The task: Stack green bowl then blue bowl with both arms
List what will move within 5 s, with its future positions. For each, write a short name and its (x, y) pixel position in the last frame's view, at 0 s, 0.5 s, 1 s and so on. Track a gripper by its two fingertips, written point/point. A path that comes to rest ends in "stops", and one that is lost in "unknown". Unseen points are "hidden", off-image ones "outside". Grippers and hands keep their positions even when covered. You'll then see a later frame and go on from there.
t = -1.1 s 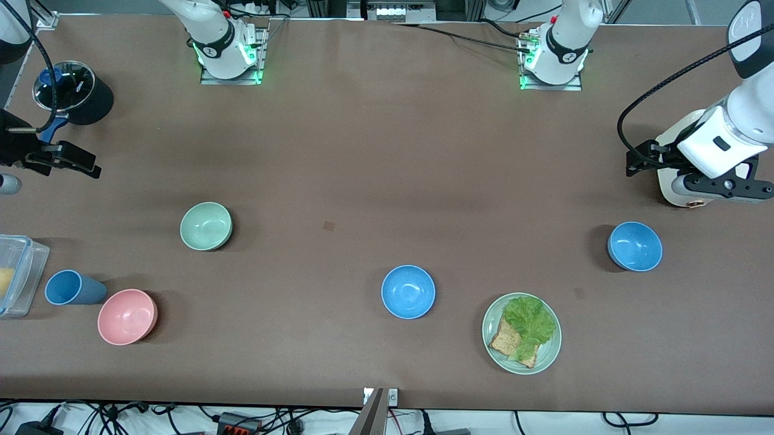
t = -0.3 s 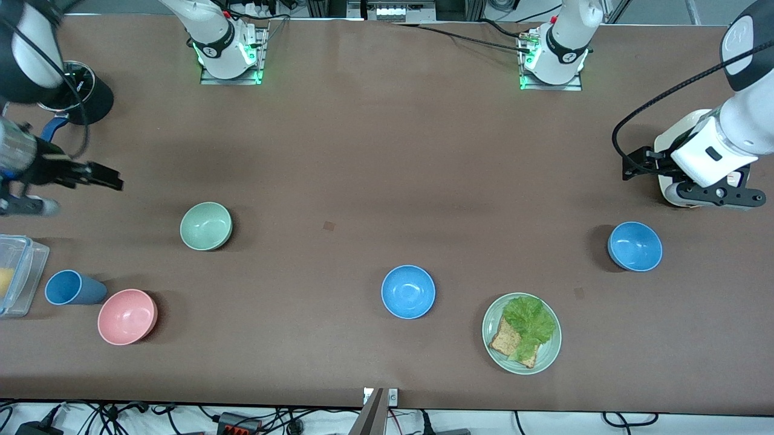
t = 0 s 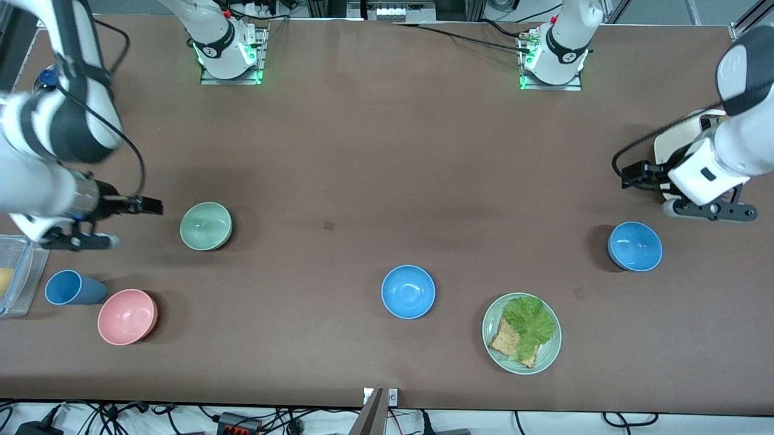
green bowl: (206, 226) (206, 226) (206, 226) (224, 222) (281, 208) (363, 191) (389, 193) stops
blue bowl: (635, 247) (635, 247) (635, 247) (635, 247) (634, 247) (631, 242) (609, 221) (548, 196) (486, 179) (419, 181) (400, 187)
robot's left gripper: (624, 185)/(668, 189) (661, 233)/(702, 239) (664, 254)/(700, 259) (649, 252)/(681, 255) (646, 251)/(664, 252) (654, 248)/(655, 248) (651, 222)/(653, 222) (620, 179)/(622, 179) (507, 183)/(509, 182) (443, 180)/(445, 180) (422, 185)/(424, 185)
robot's right gripper: (122, 210)/(160, 210) (156, 229)/(188, 230) (175, 222)/(192, 222) (186, 220)/(188, 220) (253, 213)/(255, 212) (341, 192)/(343, 192) (368, 191)/(370, 191) (358, 202)/(379, 205) (244, 223)/(283, 232) (166, 226)/(208, 233) (92, 226)/(135, 231)

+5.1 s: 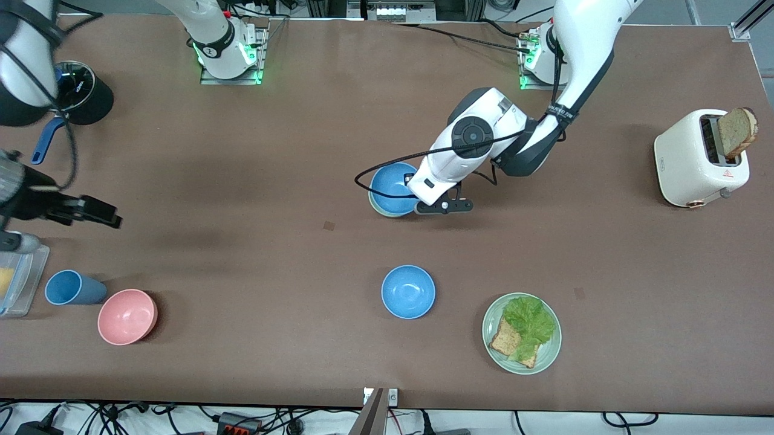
robot's left gripper: (421, 188)/(423, 188) (414, 189)/(416, 189) (413, 188)/(415, 188) (411, 191)/(422, 190) (435, 203)/(451, 202) (494, 221)/(513, 224) (555, 236)/(573, 244) (599, 222)/(621, 229) (641, 204)/(685, 212) (646, 187)/(692, 195) (640, 187)/(686, 193)
robot's right gripper: (72, 220)/(116, 222) (41, 204)/(89, 206) (33, 192)/(80, 194) (45, 170)/(93, 171) (52, 165)/(99, 166) (52, 162)/(98, 163) (52, 162)/(98, 163) (51, 163)/(98, 164) (56, 160)/(102, 160) stops

